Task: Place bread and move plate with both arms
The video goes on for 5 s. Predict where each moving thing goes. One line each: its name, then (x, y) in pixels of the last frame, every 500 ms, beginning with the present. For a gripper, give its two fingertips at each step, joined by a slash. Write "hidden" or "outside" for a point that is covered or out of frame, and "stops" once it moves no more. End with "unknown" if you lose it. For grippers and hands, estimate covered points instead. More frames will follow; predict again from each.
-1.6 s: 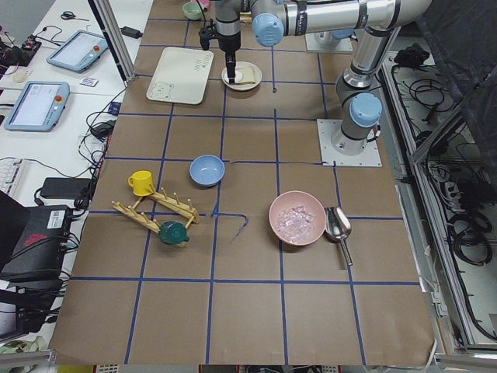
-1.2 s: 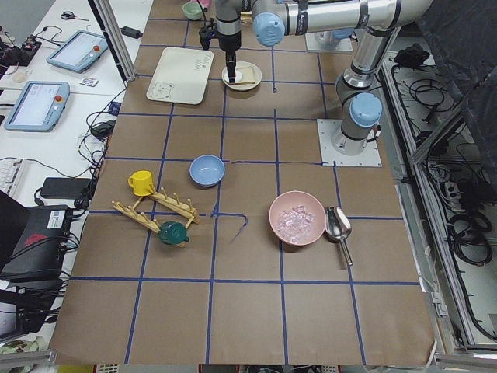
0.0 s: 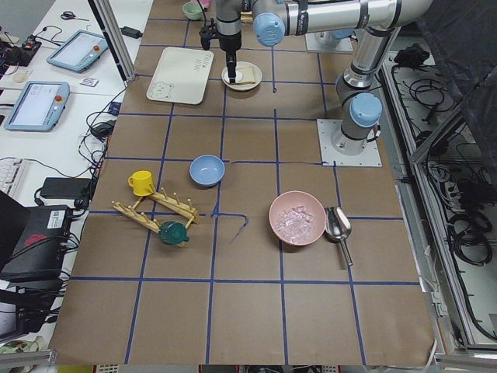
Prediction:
robot's right gripper: outside outside outside outside outside outside (234, 4)/outside (242, 18)/(242, 7) (246, 18)/(246, 10) (247, 18)/(247, 11) (249, 18)/(249, 14)

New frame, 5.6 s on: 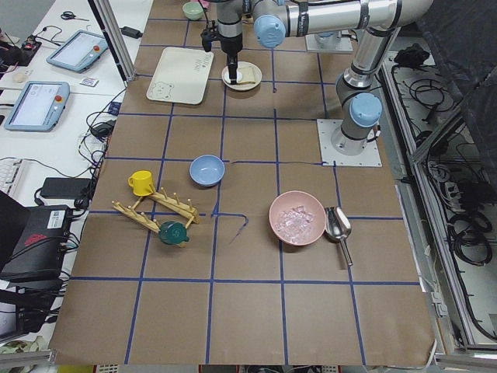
brown-crusted bread slice: hidden hidden hidden hidden hidden hidden hidden (242, 61) (242, 63) (241, 68) (241, 73)
robot's right gripper: (249, 17)/(249, 14) (248, 14)/(248, 12) (247, 10)/(248, 9) (244, 3)/(244, 2) outside outside (232, 28)/(232, 26) (240, 51)/(240, 50) (242, 63)/(242, 62) (240, 67)/(241, 61) (225, 46)/(226, 34)

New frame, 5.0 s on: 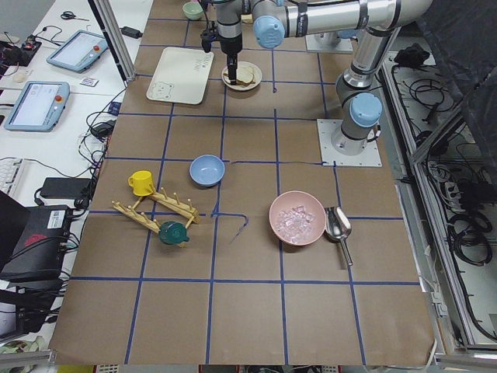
robot's left gripper: (234, 86)/(234, 70) (235, 88)/(235, 72) (233, 92)/(233, 77) (225, 101)/(225, 85) (226, 96)/(227, 81) (228, 96)/(230, 83) (231, 97)/(232, 90) (232, 95)/(233, 88) (237, 95)/(238, 88) (238, 94)/(239, 89) (235, 87)/(235, 86)
robot's right gripper: (224, 43)/(225, 31) (212, 2)/outside outside stops

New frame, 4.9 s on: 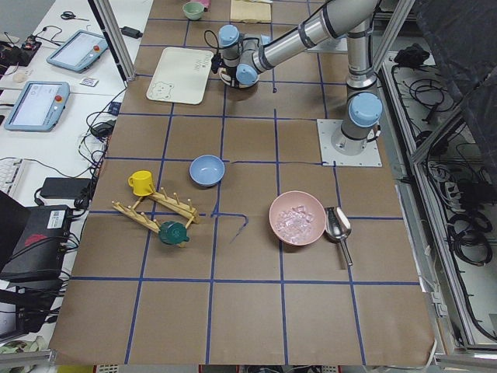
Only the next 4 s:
cream round plate: (238, 75) (232, 69) (213, 68) (191, 67) (178, 70) (176, 72) stops
brown-crusted bread slice: (238, 72) (231, 67) hidden hidden (175, 69) stops
robot's left gripper: (237, 89)/(237, 88) (231, 83)/(231, 83) (213, 78)/(213, 78) (188, 77)/(188, 77) (177, 83)/(177, 82) (177, 85)/(177, 78) (178, 89)/(176, 72) (187, 86)/(186, 69) (210, 79)/(209, 63)

